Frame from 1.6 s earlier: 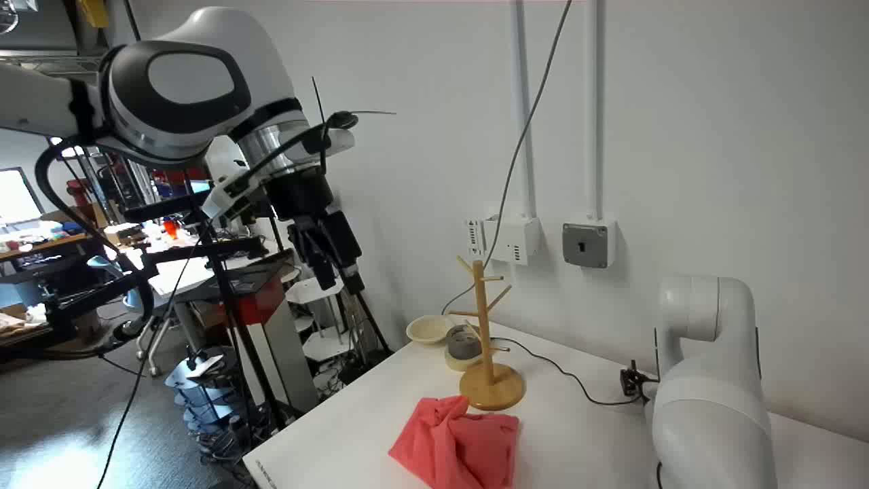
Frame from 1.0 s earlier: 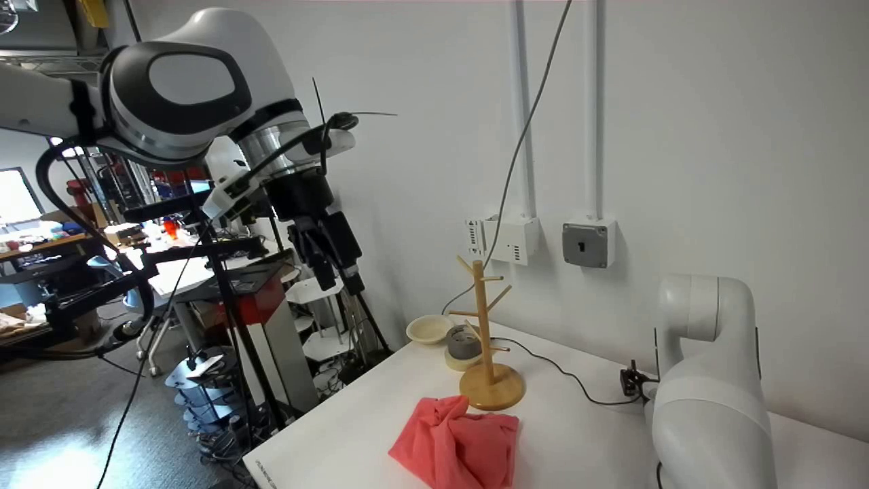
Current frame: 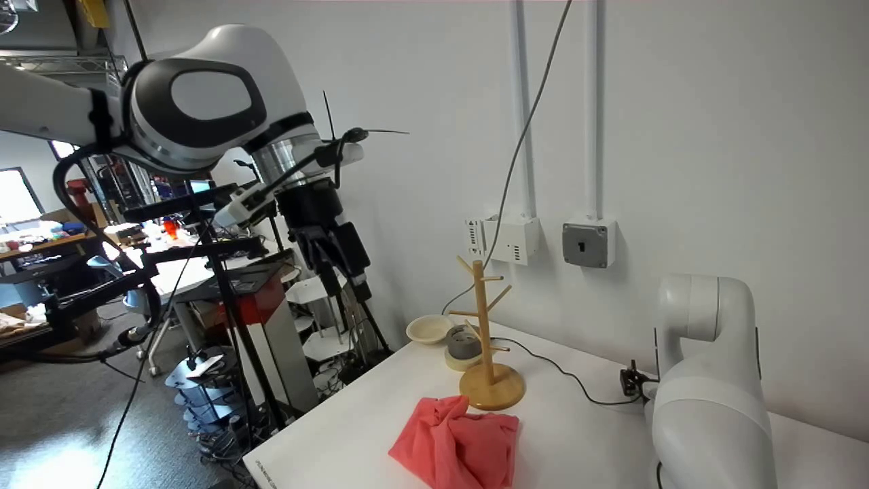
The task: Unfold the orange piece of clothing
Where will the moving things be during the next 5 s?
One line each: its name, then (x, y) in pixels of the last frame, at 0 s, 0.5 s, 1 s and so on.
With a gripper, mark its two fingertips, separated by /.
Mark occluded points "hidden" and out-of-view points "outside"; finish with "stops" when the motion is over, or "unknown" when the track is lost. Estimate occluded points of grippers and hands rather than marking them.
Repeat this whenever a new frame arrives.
gripper: (365, 299)/(339, 294) (392, 322)/(365, 308) (399, 334)/(373, 318) (410, 374)/(380, 356) (442, 378)/(407, 364) (442, 382)/(407, 368) (453, 397)/(414, 385) (469, 410)/(430, 400) (471, 415)/(442, 407) (464, 411)/(457, 410) (450, 396)/(448, 396)

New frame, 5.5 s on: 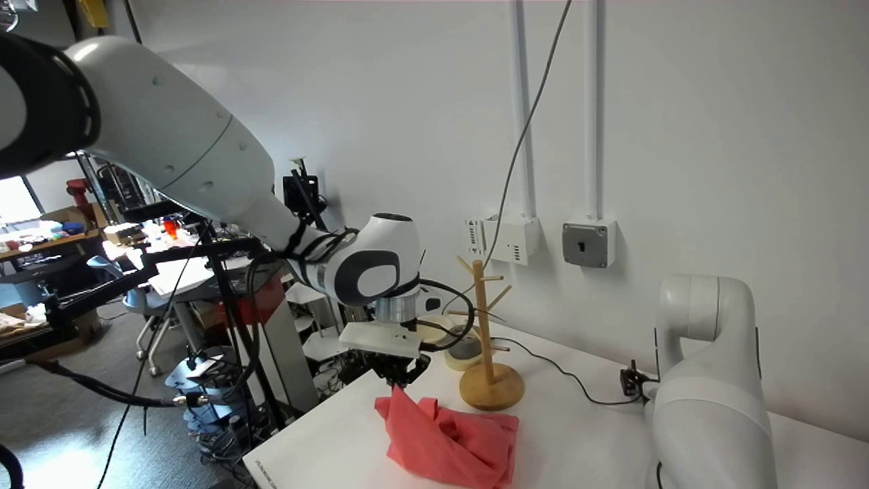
orange piece of clothing: (448, 441) (437, 447) (437, 459) (437, 460) (437, 460) (437, 460) (437, 460) (437, 460) (437, 460) (441, 465) (446, 471)
gripper: (401, 396)/(399, 396) (359, 432)/(357, 432) (353, 460)/(331, 456) (380, 429)/(342, 422) (425, 417)/(391, 409) (443, 438)/(411, 428) (452, 445)/(423, 437) (451, 451)/(441, 449) (452, 445)/(450, 444) (445, 482)/(443, 481) outside

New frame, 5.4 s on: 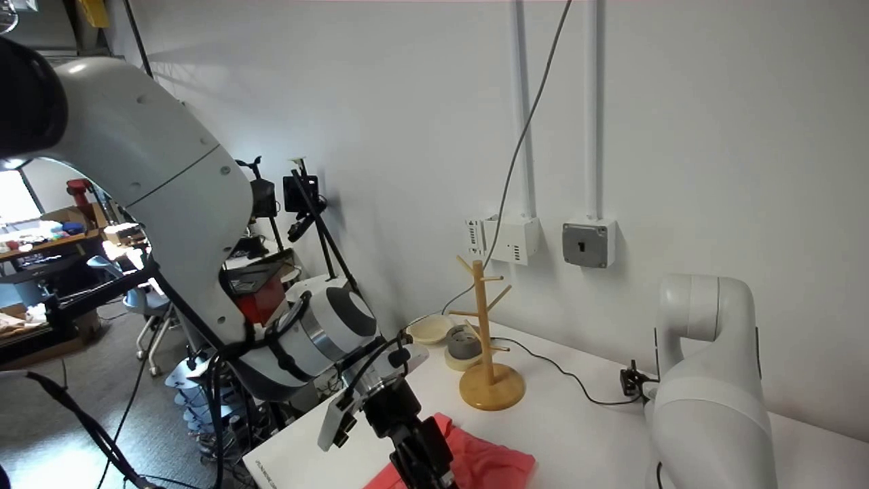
gripper: outside (465, 441)/(438, 440) (453, 439)/(420, 427) (437, 454)/(403, 437) (438, 470)/(403, 452) (437, 476)/(404, 459) outside/(410, 473) outside/(422, 482) (436, 481)/(434, 480) (475, 470)/(473, 470) (536, 447)/(534, 448)

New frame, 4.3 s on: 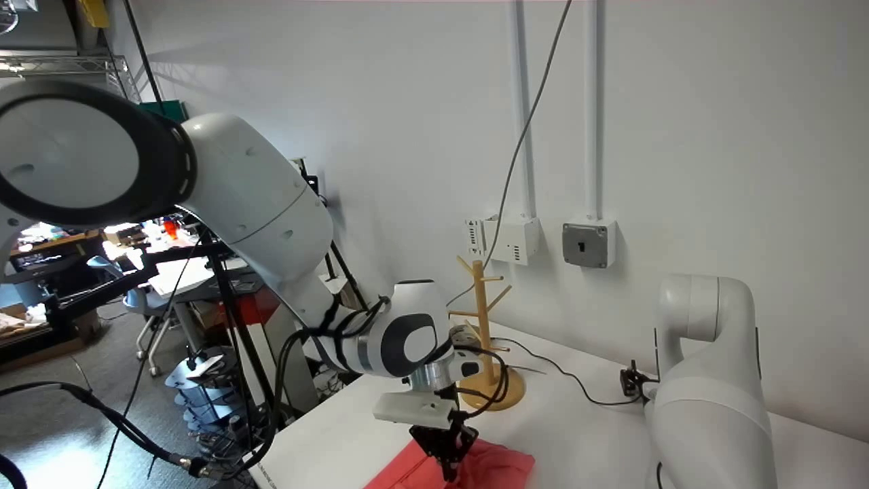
orange piece of clothing: (449, 475) (453, 475) (463, 475) (467, 479) stops
gripper: (452, 478)/(450, 478) (509, 457)/(507, 457) (564, 441)/(563, 443) (593, 426)/(582, 450) (571, 422)/(541, 461) (529, 428)/(489, 445) (468, 460)/(434, 449) (446, 470)/(421, 444) (434, 483)/(412, 455) (420, 472)/(398, 446) (403, 434)/(381, 414)

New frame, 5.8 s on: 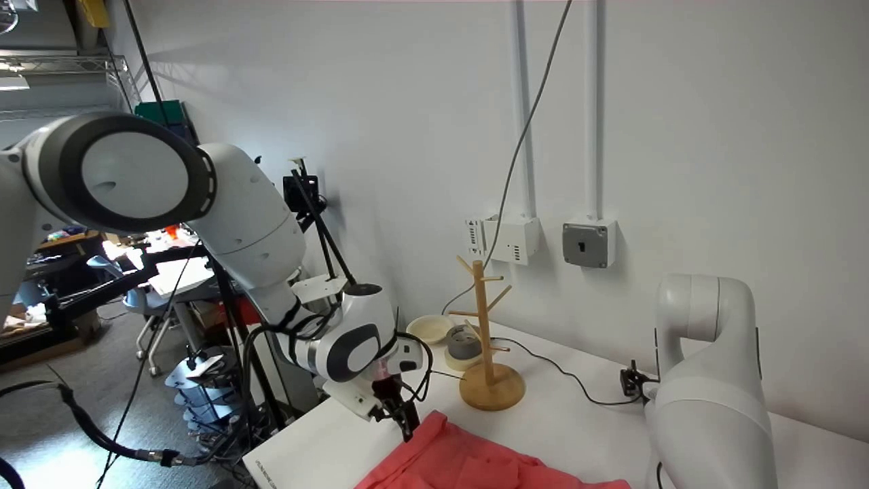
orange piece of clothing: (467, 482) (467, 482) (466, 482) (450, 474) (437, 458) stops
gripper: (408, 437)/(381, 419) (419, 478)/(392, 455) outside/(394, 479) (409, 482)/(385, 458) (401, 445)/(379, 423) (398, 442)/(376, 421) (392, 434)/(367, 414) (410, 443)/(382, 429) (413, 466)/(386, 455) (409, 471)/(399, 468) (403, 478)/(402, 478)

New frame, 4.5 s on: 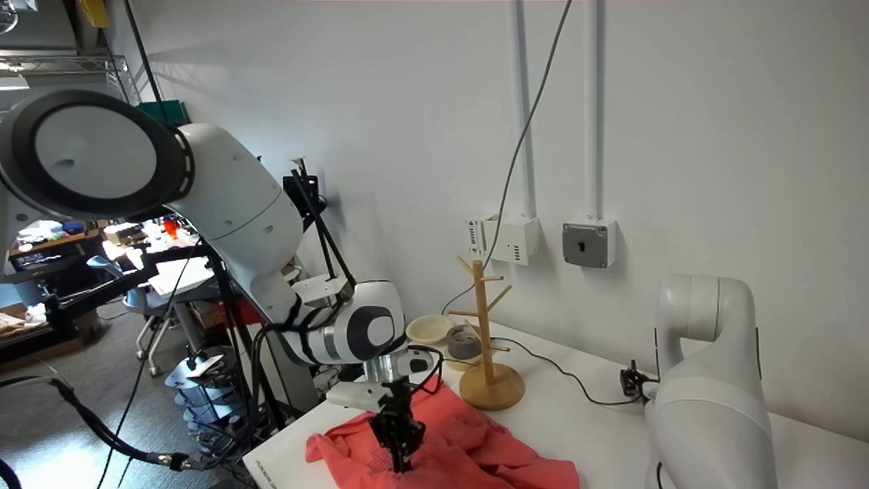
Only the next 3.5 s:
orange piece of clothing: (434, 455) (433, 456) (432, 458) (416, 461) (407, 462) stops
gripper: (408, 472)/(400, 469) (403, 480)/(402, 480) outside outside outside outside (344, 436)/(329, 423) (342, 384)/(332, 365)

